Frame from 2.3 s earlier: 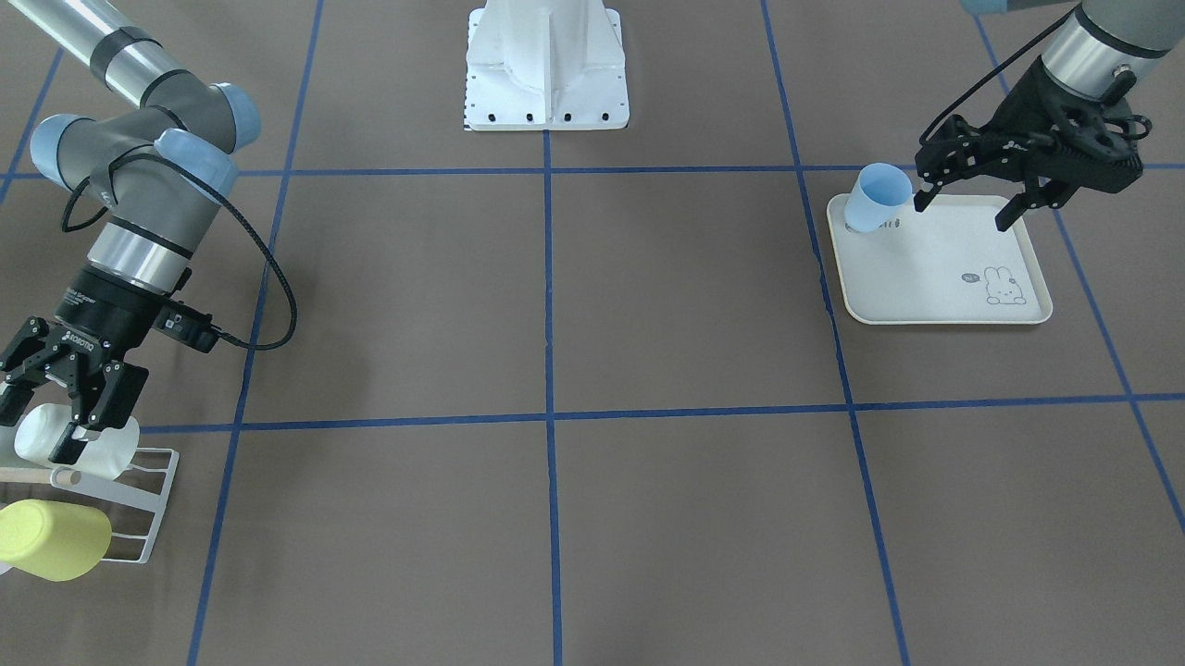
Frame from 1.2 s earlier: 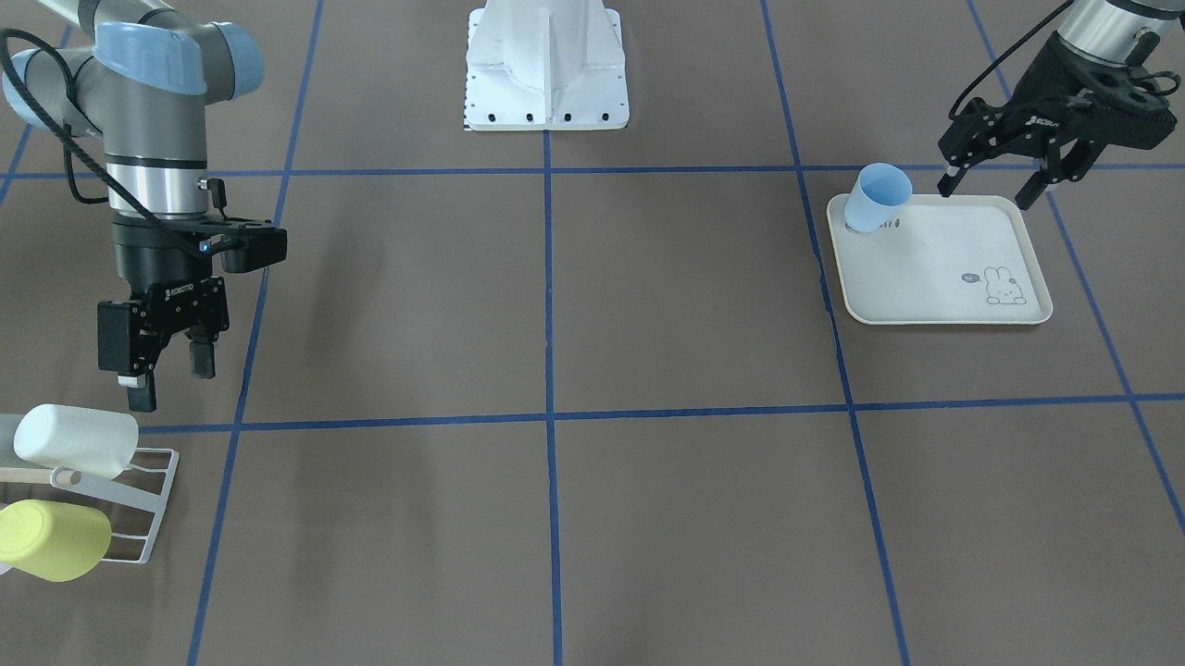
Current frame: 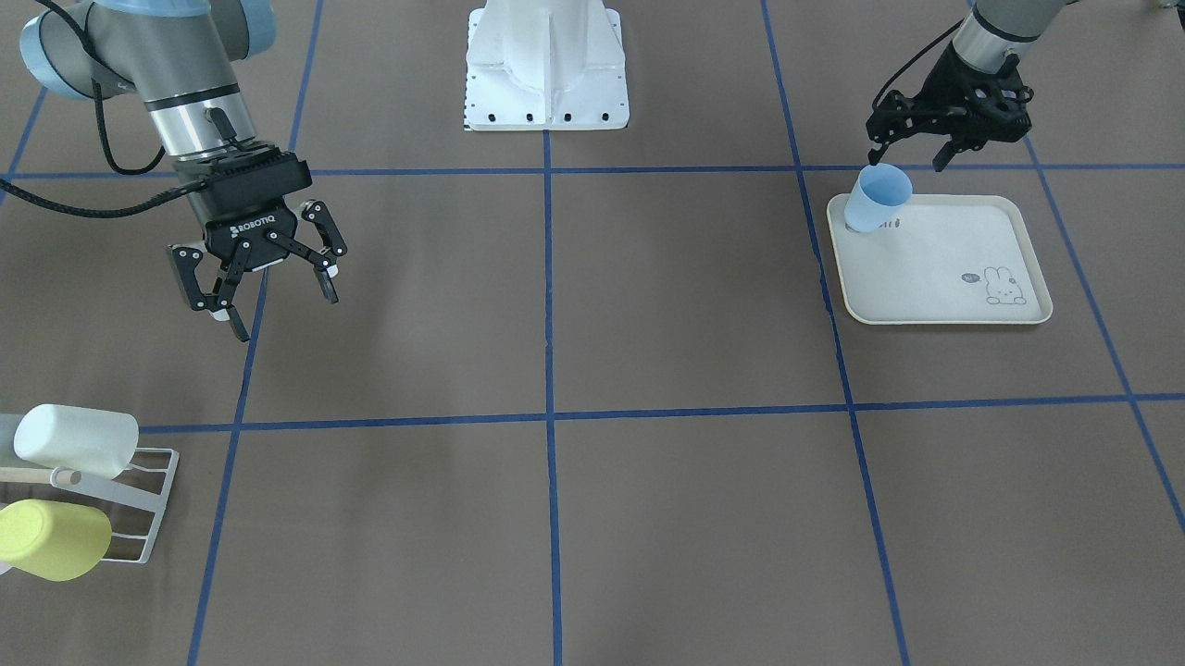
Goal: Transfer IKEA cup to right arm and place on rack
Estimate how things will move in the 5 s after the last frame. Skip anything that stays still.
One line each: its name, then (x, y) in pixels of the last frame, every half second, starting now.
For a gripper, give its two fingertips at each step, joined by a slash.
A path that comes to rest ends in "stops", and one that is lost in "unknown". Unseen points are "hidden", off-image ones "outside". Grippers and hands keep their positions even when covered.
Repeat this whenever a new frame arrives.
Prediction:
light blue cup: (878, 198) (878, 198) (878, 198) (871, 198) (882, 194) (831, 173) (770, 152) (693, 133) (625, 117) (607, 122) (590, 127)
robot's left gripper: (935, 169)/(875, 162) (940, 181)/(882, 177) (927, 191)/(886, 189) (902, 192)/(900, 192) (913, 187)/(911, 187) (899, 174)/(898, 174) (806, 147)/(805, 147) (702, 123)/(701, 122) (665, 124)/(664, 124) (640, 133)/(639, 132) (628, 134)/(626, 134)
robot's right gripper: (329, 303)/(249, 338) (332, 304)/(252, 339) (333, 304)/(255, 338) (335, 303)/(256, 337) (346, 297)/(270, 333) (414, 271)/(350, 314) (514, 218)/(465, 266) (556, 175)/(518, 224) (572, 154)/(541, 207) (576, 138)/(549, 192) (578, 129)/(551, 184)

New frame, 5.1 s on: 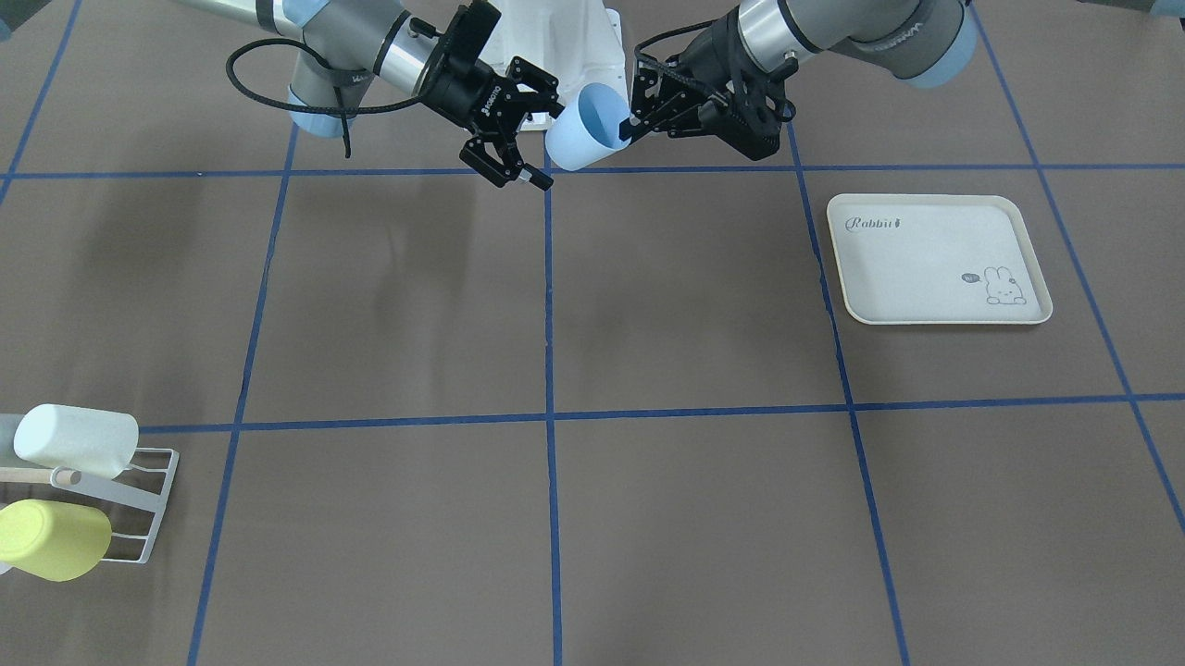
light blue cup: (587, 128) (587, 121) (587, 117) (587, 119) (587, 120) (586, 121) (586, 122) (568, 137) (515, 183) (462, 230) (431, 257)
robot's left gripper: (627, 136)/(625, 135) (624, 140)/(623, 139) (626, 124)/(625, 123) (627, 127)/(626, 126) (626, 130)/(625, 129) (626, 130)/(624, 129) (627, 133)/(624, 130) (660, 155)/(624, 125) (725, 195)/(672, 167) (810, 241)/(748, 227) (1001, 245)/(918, 232)
robot's right gripper: (578, 128)/(551, 183) (578, 121)/(554, 175) (579, 119)/(556, 173) (582, 114)/(559, 169) (584, 110)/(562, 164) (586, 114)/(566, 161) (586, 118)/(570, 158) (581, 127)/(565, 166) (556, 183)/(536, 219) (479, 235)/(457, 264) (334, 275)/(318, 300)

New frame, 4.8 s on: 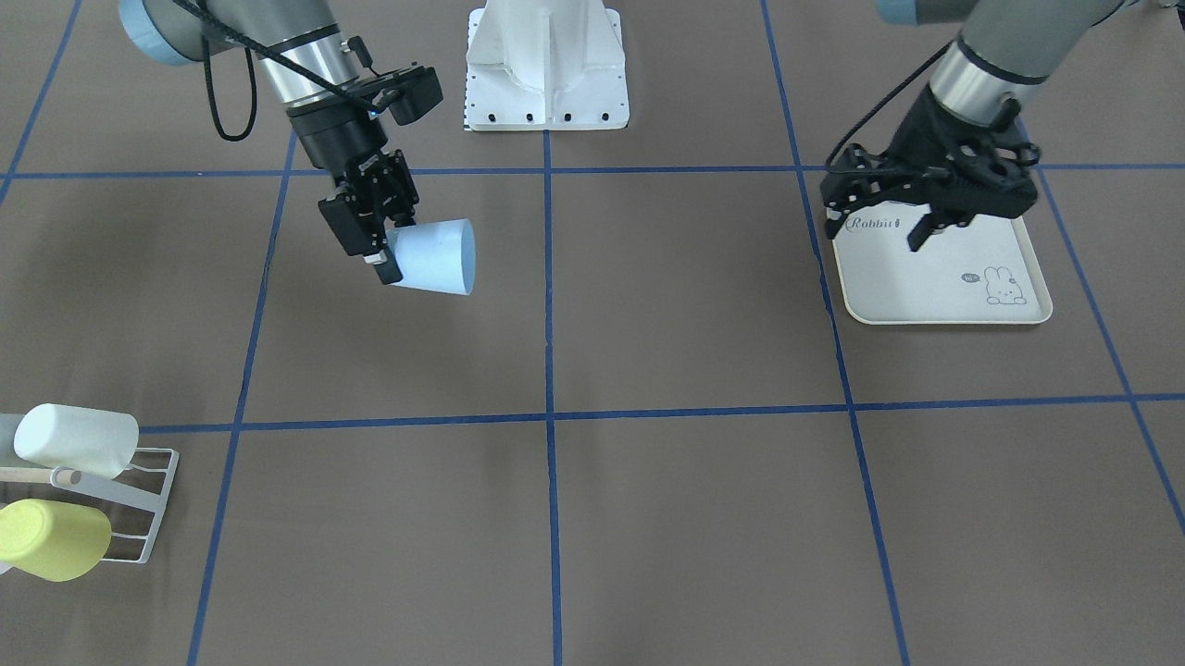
robot's left gripper: (914, 245)/(838, 233) (1079, 242)/(990, 228) (1096, 241)/(1006, 228) (1084, 238)/(998, 223) stops
robot's right gripper: (409, 255)/(389, 282) (171, 289)/(163, 315) outside outside outside outside outside outside outside outside outside

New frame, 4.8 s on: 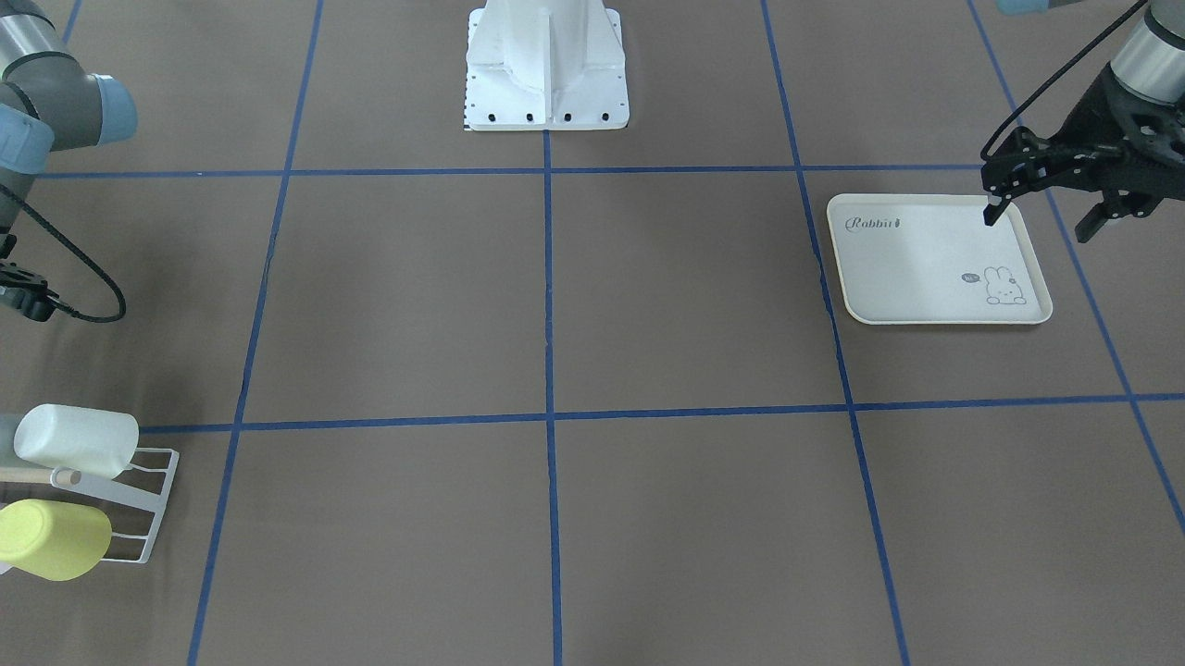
robot's left gripper: (1076, 236)/(991, 220) (1076, 238)/(991, 222) (1076, 238)/(991, 223) (1076, 238)/(991, 223) (1076, 238)/(991, 223) (1076, 238)/(991, 222) (1139, 241)/(1047, 223) outside outside outside outside

